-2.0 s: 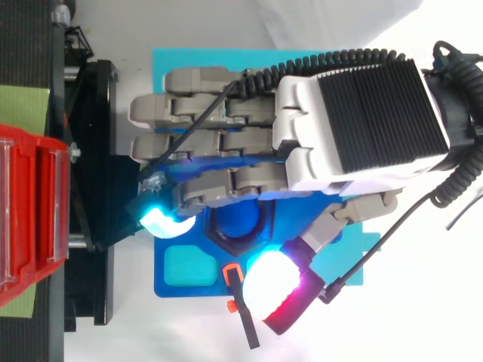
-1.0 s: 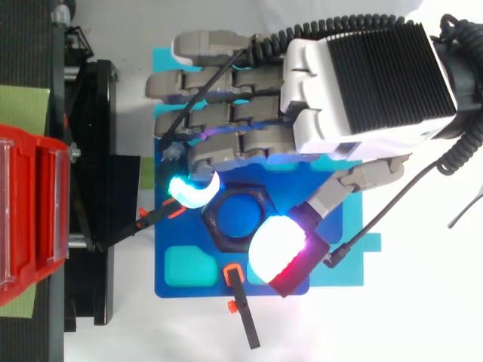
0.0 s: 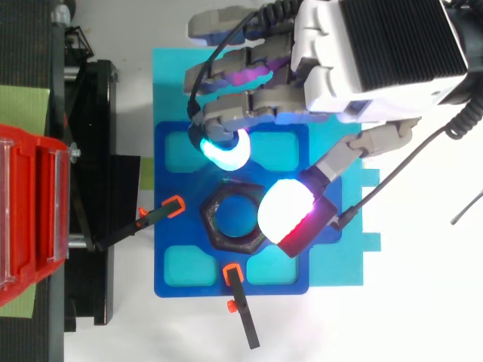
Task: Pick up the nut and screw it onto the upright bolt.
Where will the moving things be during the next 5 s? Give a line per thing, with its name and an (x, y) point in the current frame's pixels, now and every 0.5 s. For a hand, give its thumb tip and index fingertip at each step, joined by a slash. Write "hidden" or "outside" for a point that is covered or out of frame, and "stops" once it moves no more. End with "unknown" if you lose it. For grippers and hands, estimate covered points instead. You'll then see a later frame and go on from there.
five-fingered robot hand: (278, 219)/(226, 156) (289, 200)/(217, 124) (282, 250)/(177, 166) (275, 301)/(137, 209) (276, 320)/(154, 232) (277, 314)/(161, 228) (279, 285)/(181, 206) (281, 259)/(201, 186) (282, 245)/(215, 174) (288, 228)/(230, 159) (295, 229)/(213, 150)

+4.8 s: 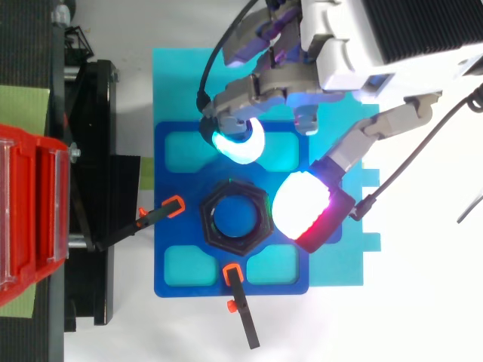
five-fingered robot hand: (294, 214)/(240, 149) (296, 251)/(174, 153) (290, 294)/(167, 205) (289, 300)/(162, 218) (292, 293)/(175, 217) (295, 280)/(190, 210) (300, 250)/(212, 180) (309, 241)/(208, 163) (318, 238)/(198, 149) (317, 307)/(171, 240) (306, 296)/(180, 232)

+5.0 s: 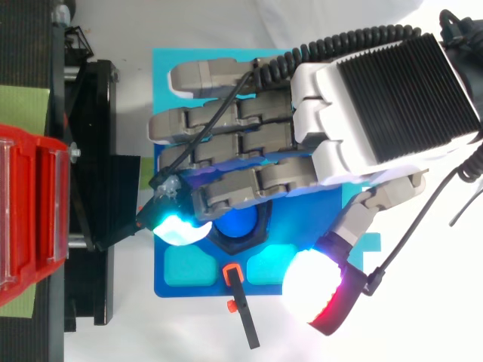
five-fingered robot hand: (306, 296)/(180, 232) (305, 285)/(183, 220) (308, 277)/(191, 214) (308, 265)/(200, 202) (310, 240)/(226, 179) (313, 227)/(245, 160) (324, 251)/(235, 166) (334, 302)/(174, 214) (347, 303)/(171, 228) (336, 269)/(175, 200) (329, 252)/(184, 187)

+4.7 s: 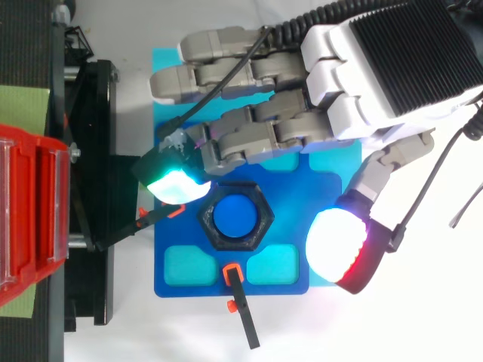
five-fingered robot hand: (331, 256)/(176, 189) (327, 249)/(189, 186) (322, 243)/(203, 182) (318, 237)/(216, 179) (321, 216)/(257, 161) (326, 226)/(236, 164) (321, 255)/(184, 186) (303, 253)/(177, 194) (297, 240)/(193, 187) (300, 219)/(217, 168) (304, 190)/(220, 133)

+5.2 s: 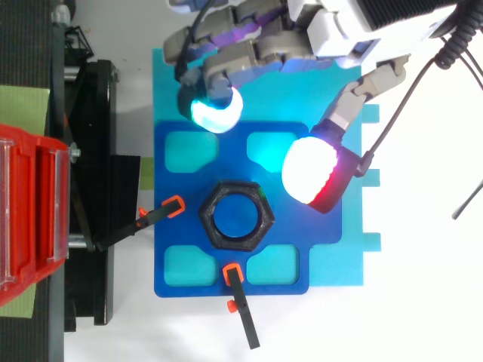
five-fingered robot hand: (305, 178)/(216, 118) (302, 222)/(190, 162) (298, 249)/(183, 193) (300, 232)/(205, 178) (303, 211)/(223, 158) (311, 219)/(201, 162) (308, 254)/(182, 198) (302, 277)/(188, 222) (301, 279)/(198, 225) (305, 257)/(202, 204) (307, 243)/(197, 188)

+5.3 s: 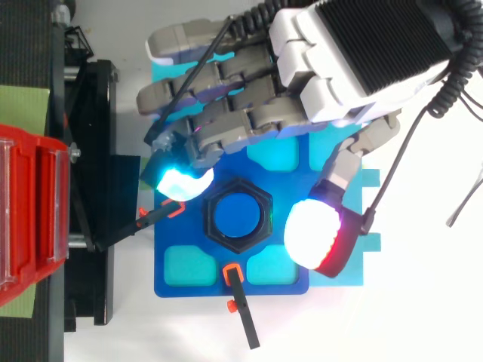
five-fingered robot hand: (308, 243)/(183, 186) (301, 268)/(176, 211) (301, 261)/(190, 208) (305, 230)/(205, 177) (309, 228)/(200, 170) (313, 226)/(195, 162) (304, 274)/(169, 214) (296, 282)/(160, 226) (293, 271)/(168, 216) (298, 254)/(180, 199) (306, 233)/(188, 177)

